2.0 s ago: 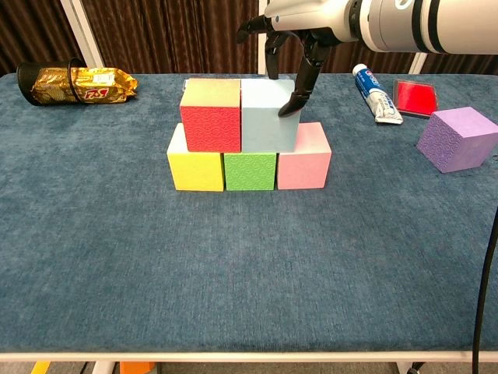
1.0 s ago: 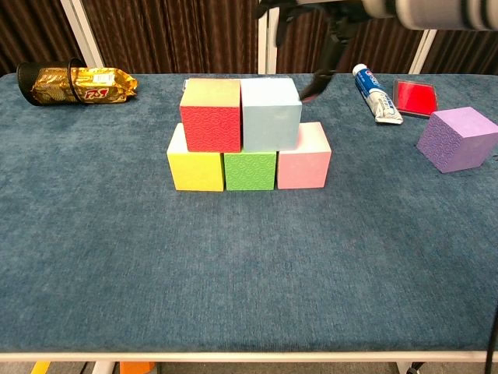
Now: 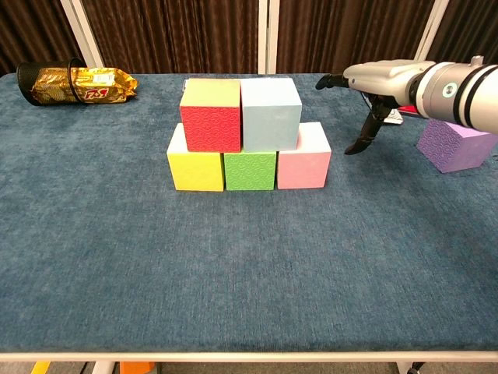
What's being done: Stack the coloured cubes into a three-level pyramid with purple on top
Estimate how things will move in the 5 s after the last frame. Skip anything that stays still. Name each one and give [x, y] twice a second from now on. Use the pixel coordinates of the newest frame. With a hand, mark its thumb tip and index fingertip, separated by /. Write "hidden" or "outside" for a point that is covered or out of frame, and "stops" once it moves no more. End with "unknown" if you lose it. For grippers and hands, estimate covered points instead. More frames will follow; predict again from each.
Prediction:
purple cube: [459, 139] [459, 139] [459, 139] [459, 139] [459, 139] [459, 139] [459, 139] [459, 139] [459, 139] [459, 139] [447, 94]
five-fingered robot hand: [347, 152]/[317, 87] [335, 153]/[304, 88] [329, 156]/[298, 90] [326, 157]/[295, 91] [324, 156]/[293, 91] [324, 154]/[293, 89] [379, 105]/[346, 35] [458, 121]/[412, 53] [482, 146]/[437, 83] [473, 155]/[446, 110] [454, 102]/[440, 61]

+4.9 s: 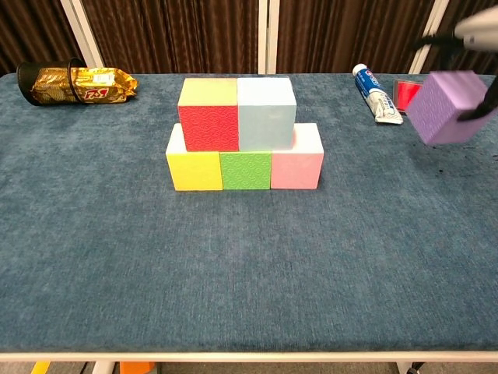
purple cube: [452, 108] [411, 12] [303, 19] [269, 35] [255, 41] [248, 48] [234, 58] [230, 59] [227, 60] stops
five-fingered robot hand: [459, 118]/[444, 71] [417, 7]/[406, 0] [298, 3]/[309, 0] [258, 31]/[268, 0] [242, 39]/[252, 0] [234, 47]/[243, 7] [221, 58]/[230, 17] [217, 60]/[227, 20] [215, 59]/[224, 19] [210, 43]/[221, 9] [209, 2]/[224, 0]

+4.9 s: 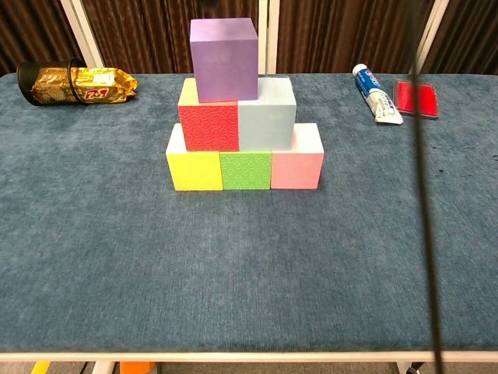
purple cube: [225, 60] [225, 60] [225, 60] [225, 60] [225, 60] [224, 60] [225, 54] [228, 49] [230, 58] stops
five-fingered robot hand: [209, 2]/[224, 0] outside outside outside [280, 39]/[261, 2] [244, 56]/[232, 11] [241, 46]/[241, 13] [244, 41]/[246, 7] [245, 49]/[247, 17] stops

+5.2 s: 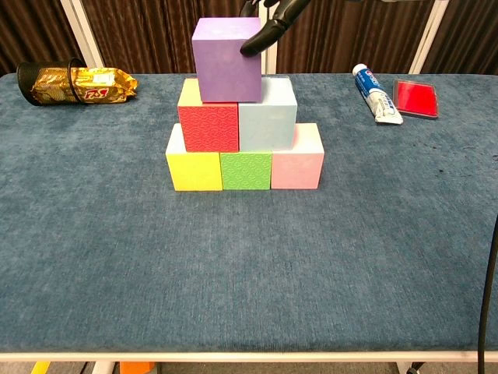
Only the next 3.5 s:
five-fingered robot hand: [243, 51]/[244, 19] [242, 56]/[242, 23] [241, 55]/[241, 21] [241, 53]/[241, 20] [241, 55]/[241, 22] [241, 55]/[240, 22] [243, 59]/[232, 19] [254, 52]/[238, 7]

